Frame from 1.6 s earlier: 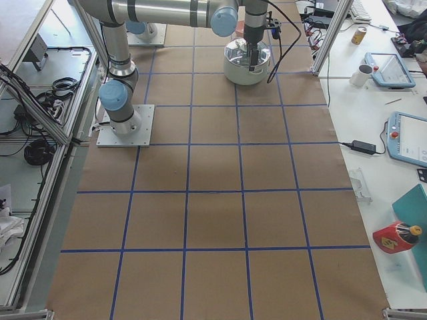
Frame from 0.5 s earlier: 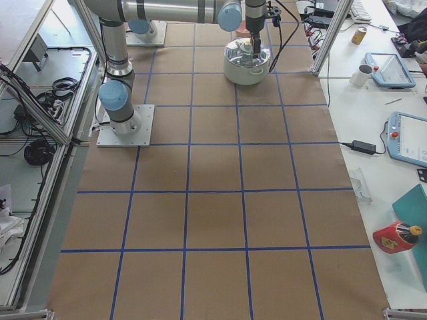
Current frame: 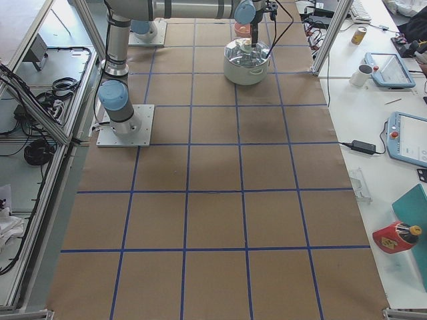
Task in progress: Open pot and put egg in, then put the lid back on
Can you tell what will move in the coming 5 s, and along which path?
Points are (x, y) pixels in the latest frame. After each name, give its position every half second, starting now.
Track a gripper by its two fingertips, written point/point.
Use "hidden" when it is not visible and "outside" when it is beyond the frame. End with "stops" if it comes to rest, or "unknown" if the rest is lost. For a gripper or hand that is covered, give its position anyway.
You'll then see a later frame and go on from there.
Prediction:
glass pot lid: (248, 53) (248, 53) (248, 52) (248, 51) (251, 53) (253, 64) (255, 78) (255, 85) stops
robot's left gripper: (247, 9)/(252, 16) (247, 17)/(253, 24) (246, 22)/(252, 29) (243, 25)/(249, 32) (242, 26)/(248, 32) (241, 26)/(247, 33) (241, 29)/(246, 36) (241, 30)/(246, 36) (242, 32)/(245, 36) (244, 28)/(247, 31) (245, 11)/(249, 15)
robot's right gripper: (253, 36)/(254, 48) (250, 39)/(250, 51) (249, 44)/(249, 51) (249, 42)/(249, 48) (252, 40)/(253, 47) (255, 55)/(258, 62) (257, 71)/(260, 79) (256, 74)/(259, 82) stops

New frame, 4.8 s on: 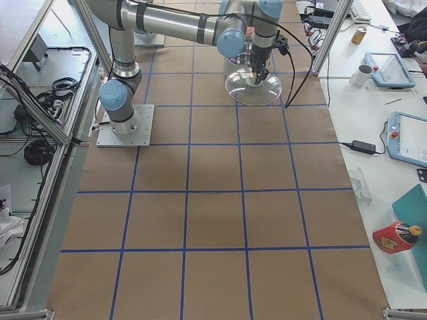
glass pot lid: (254, 87) (254, 88) (255, 89) (255, 89) (255, 90) (254, 90) (255, 90) (256, 91) (253, 73) (251, 55) (247, 49)
robot's left gripper: (245, 19)/(248, 23) (247, 10)/(250, 15) (250, 18)/(252, 23) (251, 35)/(253, 39) (250, 50)/(252, 54) (245, 60)/(247, 64) (242, 63)/(244, 68) (239, 50)/(243, 58) (246, 24)/(251, 31) outside/(246, 2) outside
robot's right gripper: (254, 76)/(258, 84) (254, 76)/(257, 84) (254, 78)/(258, 85) (255, 78)/(259, 86) (254, 79)/(258, 87) (254, 79)/(258, 87) (255, 79)/(259, 87) (256, 79)/(260, 87) (255, 74)/(259, 82) (252, 46)/(254, 52) (248, 35)/(249, 41)

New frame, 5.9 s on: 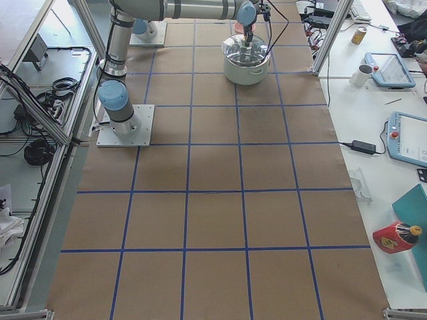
robot's right gripper: (246, 40)/(247, 47) (245, 43)/(247, 49) (246, 43)/(247, 49) (247, 43)/(249, 49) (248, 44)/(249, 50) (248, 44)/(249, 50) (248, 43)/(250, 50) (248, 44)/(250, 50) (248, 40)/(251, 48) (249, 38)/(251, 51) (252, 54)/(252, 67)

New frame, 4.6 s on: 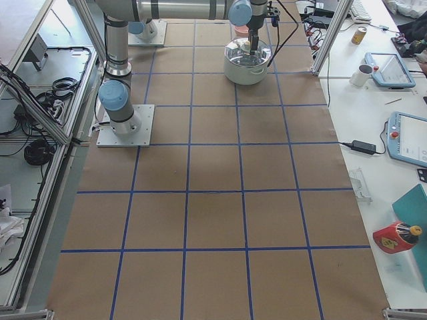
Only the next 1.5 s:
robot's right gripper: (250, 42)/(252, 55) (250, 55)/(250, 68) (246, 52)/(246, 65) (245, 52)/(245, 66)

